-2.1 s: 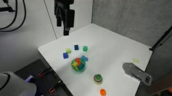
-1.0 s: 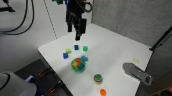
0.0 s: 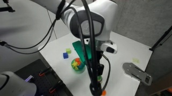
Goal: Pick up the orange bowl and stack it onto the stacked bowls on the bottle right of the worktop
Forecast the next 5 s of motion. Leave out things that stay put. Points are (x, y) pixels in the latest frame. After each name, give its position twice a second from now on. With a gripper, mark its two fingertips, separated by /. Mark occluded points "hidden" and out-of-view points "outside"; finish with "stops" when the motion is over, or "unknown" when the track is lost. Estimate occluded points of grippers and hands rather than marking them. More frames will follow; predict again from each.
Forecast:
small orange bowl: (103, 92) (103, 92) (103, 92) (103, 92) (103, 92) (103, 92) hidden hidden hidden (105, 93) (106, 88)
gripper: (94, 77)/(87, 66) (99, 91)/(94, 77) (100, 92)/(95, 78) outside/(99, 84) outside/(103, 90) outside/(104, 93) outside/(103, 93) outside/(103, 94) outside outside (111, 95)/(110, 94)

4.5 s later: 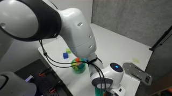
small orange bowl: (105, 93) (106, 88) (107, 83) (104, 79) (101, 77) (98, 76) stops
gripper: outside (111, 95)/(110, 93) (109, 86)/(109, 85) (104, 81)/(104, 80) (101, 78)/(101, 77) (99, 78)/(99, 77) (98, 79)/(98, 78) (99, 78)/(98, 77) (99, 79)/(98, 78) (99, 81)/(98, 75) (100, 81)/(99, 72)

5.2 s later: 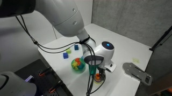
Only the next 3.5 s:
gripper: (100, 79)/(98, 70) (100, 74)/(97, 65) (98, 73)/(95, 65) (98, 78)/(95, 69) (100, 78)/(97, 69) (100, 71)/(96, 63) (99, 64)/(94, 56) (97, 53)/(90, 46)

